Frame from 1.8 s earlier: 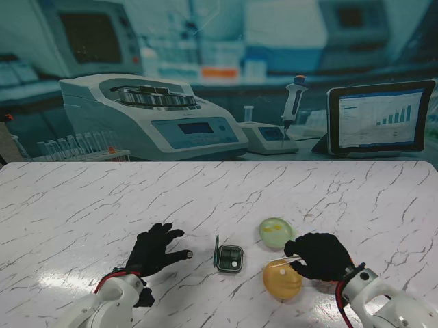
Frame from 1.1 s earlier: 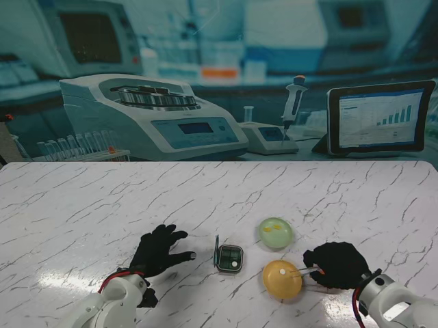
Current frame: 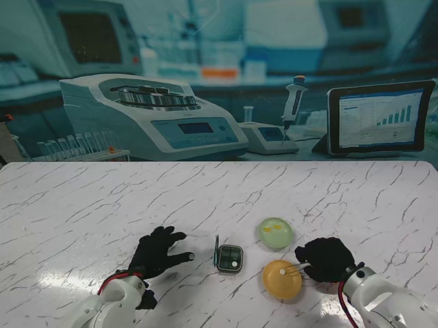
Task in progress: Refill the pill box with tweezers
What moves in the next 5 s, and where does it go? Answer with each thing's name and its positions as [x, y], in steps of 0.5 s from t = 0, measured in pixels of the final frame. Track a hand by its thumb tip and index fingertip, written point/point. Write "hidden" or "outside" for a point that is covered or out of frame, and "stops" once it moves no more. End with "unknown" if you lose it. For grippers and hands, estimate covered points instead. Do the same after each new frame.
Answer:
metal tweezers: [305, 264] [304, 264] [302, 266] [302, 265] [302, 264] [302, 263] [286, 255] [264, 254] [260, 255] [258, 255] [264, 249]
round white pill: [283, 272] [282, 271] [281, 273] [282, 272] [282, 270] [282, 269] [264, 262] [242, 261] [238, 262] [235, 267] [235, 268]
right black-gloved robot hand: [305, 269]/[300, 260] [302, 269]/[298, 260] [300, 271]/[296, 262] [300, 269]/[296, 261] [299, 268]/[296, 260] [299, 266]/[296, 259] [282, 260]/[278, 251] [260, 259]/[257, 251] [255, 260]/[253, 251] [254, 260]/[251, 251] [257, 253]/[255, 245]

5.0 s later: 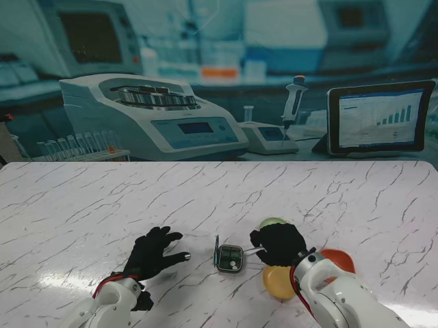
metal tweezers: [264, 249] [286, 235] [296, 229] [289, 223] [287, 224] stops
right black-gloved robot hand: [257, 253]/[255, 245] [281, 239]/[279, 231] [290, 233]/[289, 225] [285, 227]/[284, 219] [283, 228]/[282, 221] stops

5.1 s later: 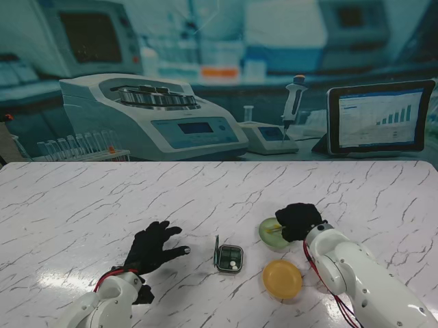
metal tweezers: [287, 226] [287, 225] [277, 228] [261, 239] [258, 245] [260, 243] [273, 234] [294, 225] [300, 223] stops
yellow capsule: [269, 230] [269, 230] [258, 233] [241, 245] [237, 253] stops
right black-gloved robot hand: [283, 230]/[281, 223] [283, 229]/[281, 222] [273, 232]/[270, 224] [258, 244]/[254, 236] [254, 250]/[250, 242] [256, 248]/[252, 240] [270, 238]/[267, 230] [290, 230]/[288, 222] [296, 227]/[295, 219] stops

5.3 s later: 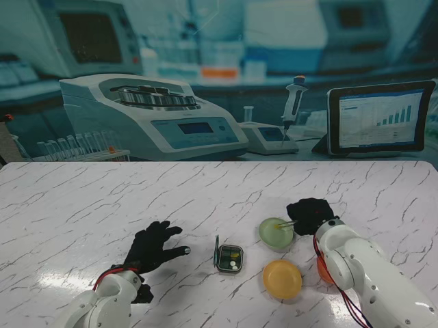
metal tweezers: [298, 221] [297, 222] [296, 223] [296, 223] [294, 223] [275, 232] [260, 241] [259, 243] [258, 244] [257, 243] [276, 236]
yellow capsule: [277, 226] [277, 226] [277, 226] [278, 226] [274, 227] [255, 237] [239, 247] [238, 250] stops
right black-gloved robot hand: [294, 225]/[292, 218] [293, 226]/[291, 219] [291, 227]/[290, 220] [292, 227]/[290, 220] [290, 227]/[288, 220] [272, 236]/[268, 228] [257, 245]/[253, 238] [255, 247]/[252, 241] [255, 248]/[251, 241] [254, 247]/[250, 240] [272, 240]/[269, 232]

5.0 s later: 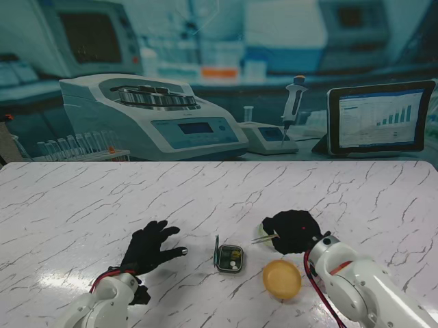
metal tweezers: [276, 236] [309, 246] [342, 256] [348, 264] [348, 267] stops
left black-gloved robot hand: [187, 251]/[179, 230] [188, 250]/[181, 229] [190, 250]/[182, 228] [190, 250]/[183, 228] [190, 251]/[183, 228] [194, 260]/[188, 226] [203, 269]/[199, 229] [214, 275]/[212, 234] [219, 276]/[218, 234] [222, 276]/[221, 235] [223, 275]/[222, 235]
right black-gloved robot hand: [272, 240]/[269, 232] [306, 250]/[303, 242] [340, 260]/[337, 251] [347, 268]/[344, 259] [345, 268]/[341, 257] [341, 260]/[335, 237] [332, 253]/[324, 224] [321, 248]/[312, 218] [315, 247]/[305, 217] [309, 246]/[300, 216] [293, 244]/[285, 217]

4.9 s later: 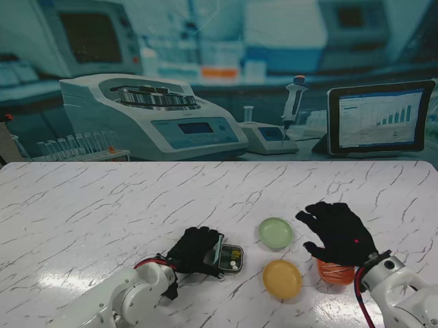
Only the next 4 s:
left black-gloved robot hand: [223, 275]/[222, 235] [223, 276]/[220, 235] [223, 277]/[220, 237] [223, 277]/[220, 237] [223, 277]/[221, 238] [216, 273]/[213, 235] [197, 257]/[191, 216] [184, 255]/[176, 209] [181, 257]/[173, 209]
right black-gloved robot hand: [304, 245]/[296, 216] [254, 243]/[248, 224] [224, 248]/[221, 236] [221, 253]/[220, 244] [228, 260]/[227, 252] [240, 257]/[238, 244] [265, 245]/[264, 214] [296, 244]/[298, 203] [320, 242]/[327, 200]

